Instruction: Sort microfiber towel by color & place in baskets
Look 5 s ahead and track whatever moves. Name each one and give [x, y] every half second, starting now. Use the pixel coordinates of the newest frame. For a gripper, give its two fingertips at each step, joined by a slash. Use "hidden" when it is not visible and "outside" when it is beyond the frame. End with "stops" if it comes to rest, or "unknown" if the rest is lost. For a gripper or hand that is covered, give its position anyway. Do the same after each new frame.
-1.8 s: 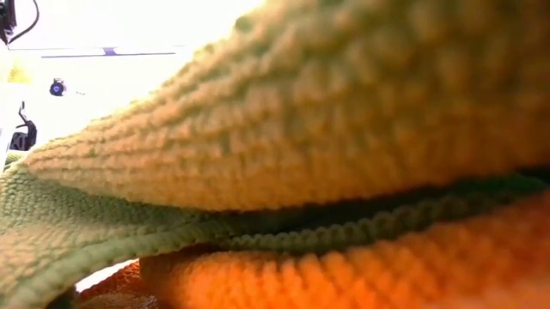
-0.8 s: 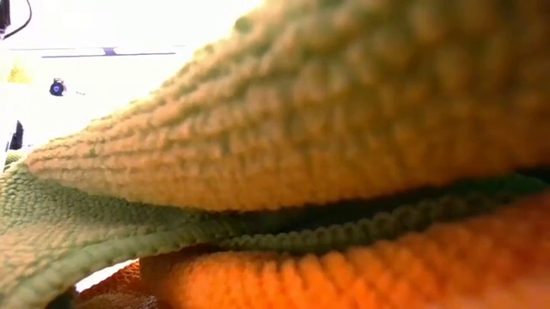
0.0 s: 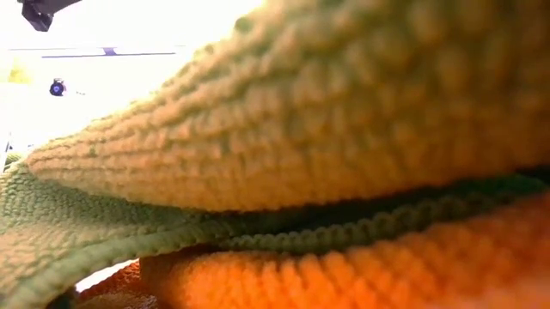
robot's left gripper: outside [83, 6]/outside [73, 11]/[82, 2] [72, 12]/[81, 2] [72, 10]/[81, 0] [72, 12]/[80, 3] [77, 12]/[83, 1] [78, 11]/outside [90, 17]/[90, 1] [115, 20]/[114, 6] [133, 12]/[133, 4]
robot's right gripper: [365, 101]/[371, 101] [366, 101]/[370, 101] [365, 100]/[369, 100] [361, 100]/[365, 100] [358, 99]/[362, 99] [342, 94]/[347, 95] [344, 101]/[348, 101] [345, 126]/[349, 125] [338, 131]/[341, 130] [335, 119]/[339, 119] [307, 106]/[311, 107]

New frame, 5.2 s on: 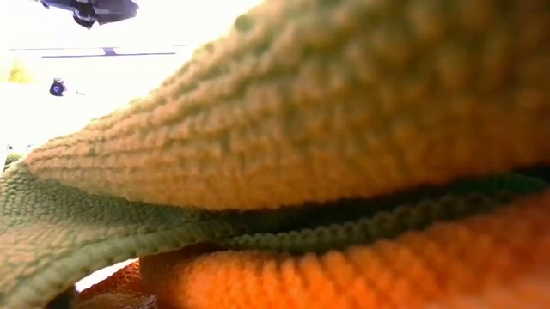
robot's left gripper: [140, 18]/[142, 11] [145, 26]/[147, 21] [145, 27]/[147, 23] [144, 29]/[146, 25] [144, 29]/[146, 25] [144, 29]/[146, 25] [144, 30]/[146, 26] [144, 30]/[146, 26] [144, 27]/[147, 23] [145, 24]/[147, 16] [145, 25]/[148, 14]
robot's right gripper: [305, 104]/[310, 107] [306, 146]/[311, 148] [299, 162]/[307, 163] [311, 171]/[324, 170] [305, 176]/[318, 176] [312, 189]/[325, 189] [306, 210]/[319, 210] [308, 206]/[313, 206] [295, 187]/[296, 187] [325, 123]/[325, 123] [336, 53]/[337, 53]

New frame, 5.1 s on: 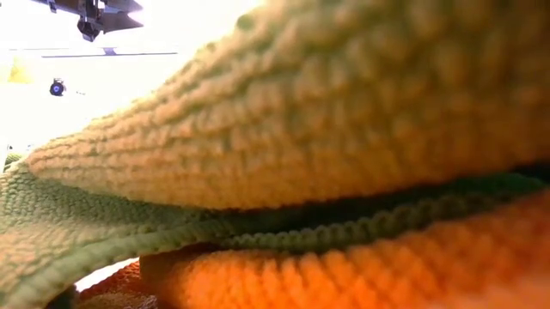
robot's left gripper: [145, 24]/[148, 14] [145, 24]/[148, 13] [145, 24]/[148, 13] [145, 25]/[148, 13] [145, 25]/[148, 13] [145, 25]/[148, 13] [148, 31]/[152, 18] [153, 37]/[156, 25] [149, 25]/[152, 15] [149, 14]/[152, 7] outside
robot's right gripper: [344, 46]/[345, 47] [391, 52]/[392, 53] [455, 3]/[456, 4] outside outside outside outside [446, 50]/[451, 51] [364, 45]/[370, 57] [326, 90]/[338, 107] [364, 83]/[371, 109]

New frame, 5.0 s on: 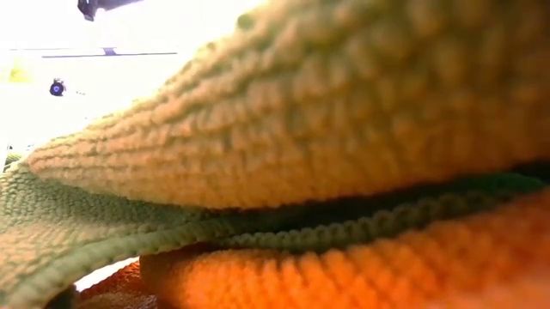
green microfiber towel: [301, 142] [301, 142] [302, 141] [307, 138] [313, 134] [309, 136] [297, 135] [308, 123] [344, 111] [390, 94] [429, 88]
robot's right gripper: [364, 83]/[371, 109] [365, 80]/[372, 108] [355, 113]/[362, 139] [383, 184]/[387, 202] [393, 223]/[395, 234] [369, 198]/[370, 201] [374, 93]/[374, 93] outside outside outside outside

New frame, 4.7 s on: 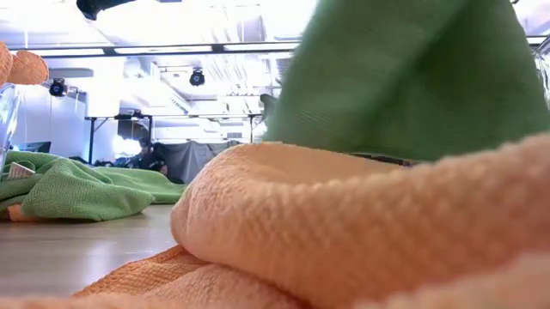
green microfiber towel: [412, 86] [440, 89] [488, 103] [502, 118] [508, 119] stops
robot's left gripper: outside outside outside outside [142, 3]/outside [142, 4]/outside [142, 5]/outside [141, 8]/outside [141, 10]/outside [141, 11]/outside [141, 15]/[140, 3]

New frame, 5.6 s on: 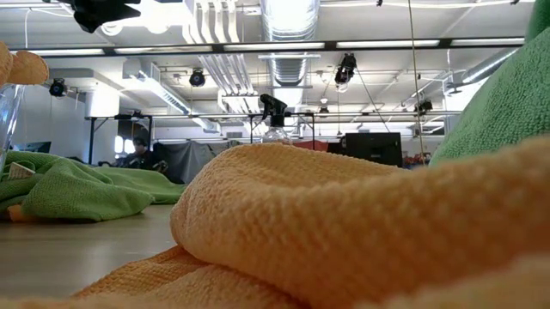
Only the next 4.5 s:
robot's left gripper: [141, 14]/[140, 3] [141, 13]/[140, 1] outside outside [140, 10]/outside [143, 24]/[138, 14] [145, 24]/[144, 13] [144, 26]/[144, 15] [144, 25]/[144, 16] [144, 22]/[143, 9]
robot's right gripper: outside outside outside [378, 21]/[380, 30] [367, 66]/[373, 72] [364, 117]/[373, 118] [375, 128]/[381, 125] [354, 144]/[361, 141] [311, 92]/[321, 107] [376, 149]/[380, 160]

